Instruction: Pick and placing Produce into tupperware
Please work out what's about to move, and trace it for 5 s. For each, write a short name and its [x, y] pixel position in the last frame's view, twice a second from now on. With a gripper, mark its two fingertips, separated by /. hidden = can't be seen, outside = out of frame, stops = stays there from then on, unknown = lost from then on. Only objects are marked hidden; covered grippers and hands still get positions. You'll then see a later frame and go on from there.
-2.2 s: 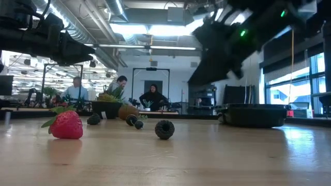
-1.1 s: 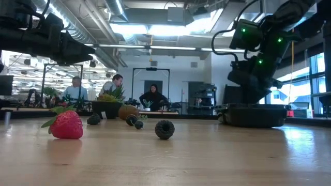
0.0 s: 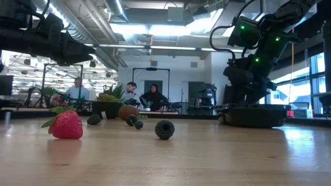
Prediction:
robot's right gripper: [230, 106]/[243, 108] [199, 76]/[208, 84] [170, 45]/[174, 56] [145, 88]/[152, 92] [132, 119]/[140, 117] [135, 127]/[140, 124] [136, 126]/[140, 125] [137, 126]/[140, 125] [138, 125]/[140, 124] [144, 88]/[145, 88] [201, 82]/[202, 83]

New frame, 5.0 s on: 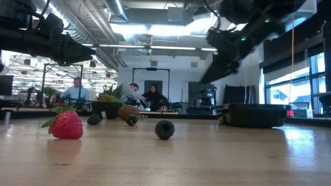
robot's right gripper: [201, 82]/[202, 83] [235, 102]/[237, 102] [238, 107]/[240, 107] [235, 106]/[240, 107] [206, 67]/[209, 73] [196, 37]/[197, 47] [170, 48]/[172, 62] [157, 95]/[163, 104] [161, 118]/[163, 120] [162, 129]/[162, 127] [159, 134]/[160, 132]

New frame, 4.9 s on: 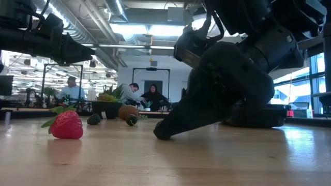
blackberry: [164, 130] [166, 121] [168, 107] [201, 79] [224, 74] hidden hidden hidden hidden hidden hidden
robot's right gripper: [159, 134]/[160, 131] [161, 136]/[162, 134] [160, 122]/[161, 122] [193, 77]/[194, 79] [231, 89]/[233, 88] [241, 109]/[243, 108] [237, 109]/[242, 107] [224, 96]/[230, 95] [184, 48]/[188, 55] [156, 65]/[161, 71] [124, 97]/[132, 99]

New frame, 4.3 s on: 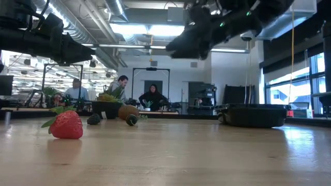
dark cherry with stem: [131, 120] [131, 120] [131, 120] [131, 120] [129, 120] [127, 119] [127, 119] [127, 119] [126, 119] [151, 101] hidden
robot's right gripper: [166, 49]/[171, 56] [135, 87]/[143, 89] [123, 115]/[132, 115] [128, 124]/[135, 123] [131, 125]/[135, 124] [132, 125]/[134, 124] [132, 125]/[134, 125] [132, 125]/[134, 125] [133, 125]/[133, 125] [142, 104]/[142, 104] [223, 89]/[223, 89]

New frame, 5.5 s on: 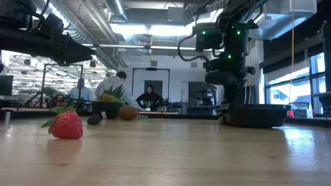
blackberry: [94, 119] [94, 119] [94, 119] [94, 119] [94, 119] [94, 119] [94, 119] [94, 119] [94, 119] [135, 111] [186, 100]
robot's right gripper: [230, 103]/[230, 103] [229, 106]/[233, 103] [196, 83]/[204, 80] [138, 48]/[144, 55] [104, 81]/[112, 84] [84, 109]/[94, 110] [87, 117]/[97, 117] [91, 121]/[98, 121] [92, 121]/[97, 120] [105, 123]/[109, 123] [186, 102]/[187, 101]

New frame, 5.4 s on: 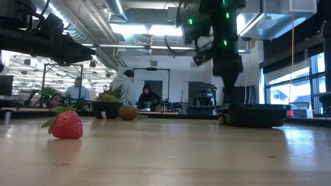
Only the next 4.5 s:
robot's left gripper: [92, 59]/[95, 54] [92, 59]/[95, 54] [92, 59]/[95, 54] [92, 59]/[95, 54] [92, 60]/[95, 53] [93, 56]/[96, 49] [95, 52]/[92, 42] [100, 50]/[91, 44] [113, 46]/[97, 39] [117, 52]/[89, 42]
robot's right gripper: [230, 92]/[229, 89] [251, 107]/[249, 103] [244, 107]/[243, 100] [223, 74]/[224, 66] [207, 49]/[208, 50] [236, 38]/[235, 43] [257, 37]/[253, 44] [259, 42]/[255, 48] [259, 43]/[255, 49] [259, 45]/[255, 51]

